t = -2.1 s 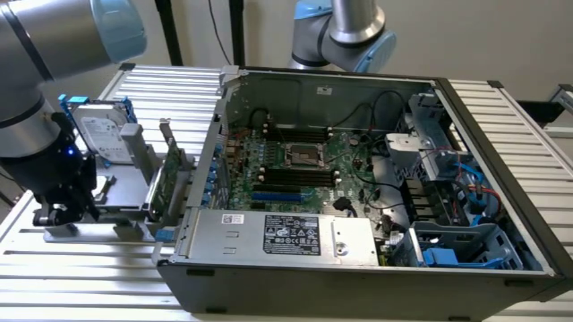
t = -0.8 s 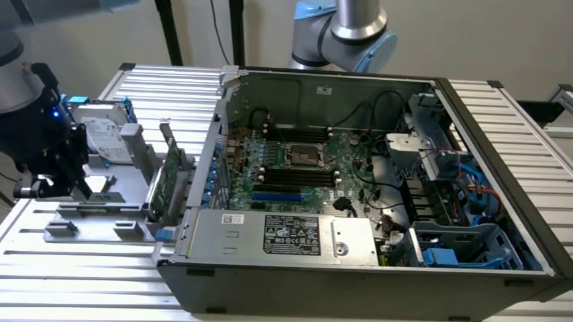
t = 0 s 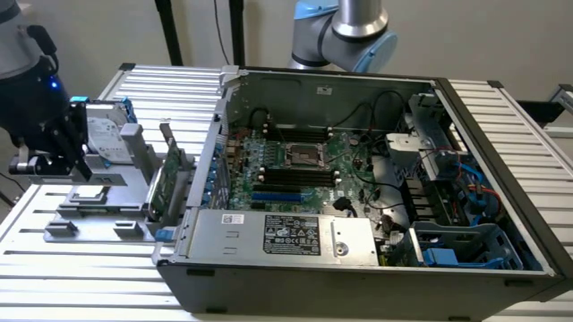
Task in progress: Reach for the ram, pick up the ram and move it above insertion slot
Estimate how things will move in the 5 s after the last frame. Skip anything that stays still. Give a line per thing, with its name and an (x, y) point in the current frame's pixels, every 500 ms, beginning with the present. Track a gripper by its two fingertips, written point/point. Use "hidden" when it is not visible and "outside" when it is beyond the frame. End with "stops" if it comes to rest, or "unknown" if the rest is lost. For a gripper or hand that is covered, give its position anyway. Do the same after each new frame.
green RAM stick: (78, 179) (77, 168) (80, 158) (84, 150) (91, 145) (99, 140) (108, 135) (117, 131) (126, 127) (136, 123) (149, 120)
gripper: (89, 178)/(88, 180) (92, 166)/(91, 168) (96, 155)/(95, 157) (102, 148)/(102, 150) (111, 142)/(111, 144) (120, 136)/(120, 138) (130, 131)/(129, 132) (140, 126)/(139, 128) (150, 121)/(149, 123) (162, 119)/(162, 120) (175, 117)/(175, 118)

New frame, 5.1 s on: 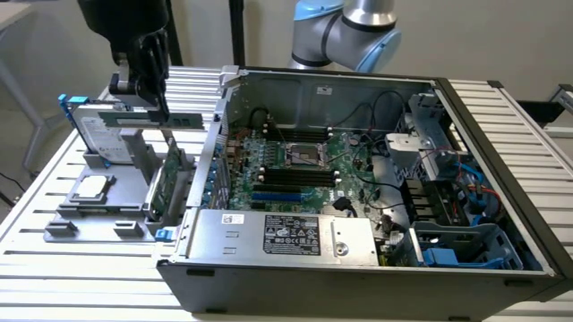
green RAM stick: (151, 120) (164, 118) (177, 117) (191, 115) (205, 114) (219, 113) (233, 111) (246, 109) (260, 107) (273, 106) (279, 102)
gripper: (177, 116)/(177, 118) (190, 114)/(190, 116) (203, 112)/(203, 114) (217, 111)/(217, 113) (231, 110)/(231, 112) (245, 109)/(245, 111) (260, 108)/(260, 109) (273, 107)/(273, 108) (287, 105)/(287, 106) (296, 103)/(296, 104) (302, 100)/(302, 101)

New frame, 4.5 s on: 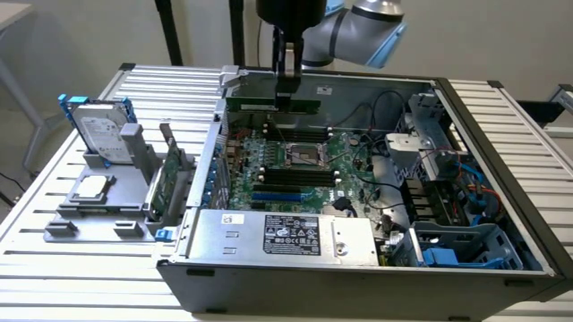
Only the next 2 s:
green RAM stick: (273, 106) (279, 102) (285, 99) (288, 96) (291, 94)
gripper: (296, 103)/(296, 104) (302, 100)/(302, 101) (305, 97)/(305, 98) (307, 94)/(308, 95) (310, 92)/(310, 93)

